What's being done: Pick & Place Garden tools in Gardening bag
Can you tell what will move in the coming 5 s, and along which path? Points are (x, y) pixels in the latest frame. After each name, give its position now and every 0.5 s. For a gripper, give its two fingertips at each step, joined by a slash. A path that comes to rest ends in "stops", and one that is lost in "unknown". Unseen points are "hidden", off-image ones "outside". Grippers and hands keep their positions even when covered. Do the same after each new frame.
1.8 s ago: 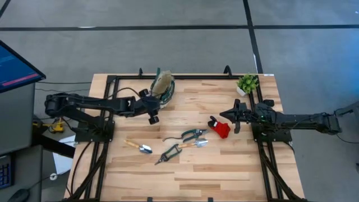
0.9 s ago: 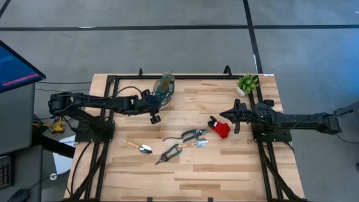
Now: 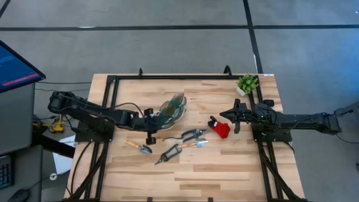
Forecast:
beige and green gardening bag: (172, 112) (174, 113) (178, 113) (180, 112) stops
robot's left gripper: (160, 127)/(160, 127) (154, 120)/(154, 120) (161, 118)/(161, 118) (165, 114)/(166, 116) (163, 107)/(165, 113) (164, 112)/(164, 113) (168, 118)/(168, 118) (170, 113)/(170, 116) (172, 107)/(173, 114) (171, 98)/(172, 104) (168, 91)/(170, 95)
robot's right gripper: (219, 114)/(219, 114) (219, 114)/(219, 114) (219, 114)/(219, 114) (219, 114)/(219, 114) (219, 114)/(219, 114) (219, 113)/(219, 113) (213, 116)/(213, 116) (207, 117)/(207, 117) stops

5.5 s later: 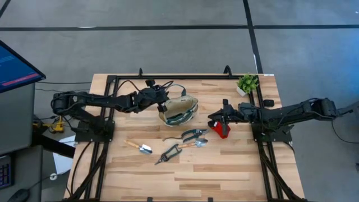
green pruning shears with strap: (194, 134) (194, 134) (194, 134) (194, 134) (194, 134) (194, 134) (194, 134) (194, 134) (193, 134) (191, 128) (185, 111)
robot's left gripper: (167, 87)/(168, 91) (161, 83)/(163, 86) (162, 84)/(164, 88) (160, 81)/(163, 84) (163, 96)/(164, 99) (166, 121)/(166, 122) (163, 124)/(163, 125) (159, 129)/(159, 129) stops
robot's right gripper: (207, 116)/(207, 116) (207, 116)/(207, 116) (207, 116)/(207, 116) (208, 117)/(208, 117) (208, 117)/(208, 117) (207, 123)/(207, 123) (198, 129)/(198, 129) (189, 132)/(188, 129) (189, 134)/(188, 129) (189, 127)/(189, 126) (178, 104)/(178, 102)

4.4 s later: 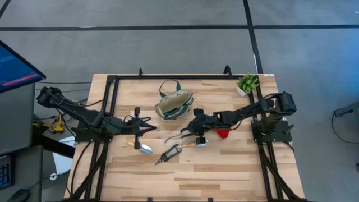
green pruning shears with strap: (192, 131) (186, 115) (179, 98) (173, 102) (173, 103) (172, 105) stops
robot's right gripper: (188, 129)/(188, 127) (180, 111)/(180, 109) (173, 93)/(174, 91) (170, 97)/(170, 95) (172, 101)/(172, 99) (172, 101)/(172, 99) (171, 101)/(171, 92) (194, 108)/(194, 107) (204, 122)/(204, 121) (210, 129)/(210, 124) (209, 131)/(209, 123)

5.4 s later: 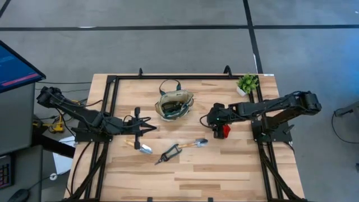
red and black gloves: (219, 127) (219, 127) (220, 127) (215, 125) (193, 107) (179, 99) (174, 101) stops
robot's left gripper: (157, 128)/(157, 128) (157, 128)/(157, 128) (157, 128)/(157, 128) (157, 128)/(157, 128) (157, 128)/(157, 128) (157, 128)/(157, 128) (157, 128)/(157, 128) (157, 128)/(157, 128) (157, 128)/(157, 128) (161, 126)/(161, 126) (166, 128)/(166, 128)
robot's right gripper: (209, 127)/(209, 121) (209, 127)/(209, 121) (209, 130)/(209, 125) (207, 123)/(207, 123) (187, 102)/(187, 102) (172, 91)/(172, 91) (168, 96)/(168, 96) stops

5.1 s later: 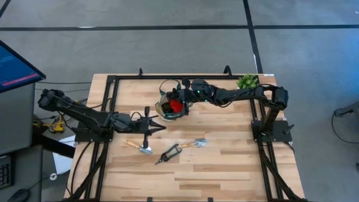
robot's left gripper: (166, 128)/(166, 128) (166, 128)/(166, 128) (166, 128)/(166, 128) (166, 128)/(166, 128) (166, 128)/(166, 128) (165, 124)/(165, 124) (159, 135)/(159, 135) (148, 133)/(148, 133) (145, 132)/(145, 133) stops
robot's right gripper: (170, 98)/(170, 98) (170, 98)/(170, 98) (170, 98)/(170, 98) (170, 107)/(170, 98) (185, 105)/(186, 100) (193, 119)/(193, 118) (195, 133)/(195, 133) (195, 135)/(195, 135) (196, 139)/(196, 139) (192, 144)/(192, 140) (191, 147)/(191, 141)

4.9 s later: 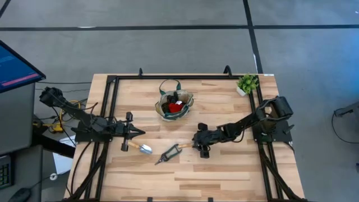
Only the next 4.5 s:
wooden-handled garden fork: (193, 144) (192, 143) (198, 137) (198, 126) (195, 119) (194, 120) (193, 120) (192, 121) (192, 123) (192, 124)
robot's left gripper: (145, 133)/(145, 133) (145, 133)/(145, 133) (145, 133)/(145, 133) (147, 126)/(147, 126) (152, 122)/(152, 122) (152, 121)/(152, 121) (154, 123)/(154, 123) (166, 126)/(166, 126) (174, 124)/(174, 124) (178, 122)/(178, 127)
robot's right gripper: (192, 147)/(191, 141) (191, 144)/(191, 142) (197, 136)/(197, 134) (198, 128)/(197, 126) (195, 120)/(195, 118) (195, 121)/(194, 119) (193, 121)/(193, 119) (193, 121)/(192, 119) (193, 124)/(192, 122) (193, 124)/(193, 122)

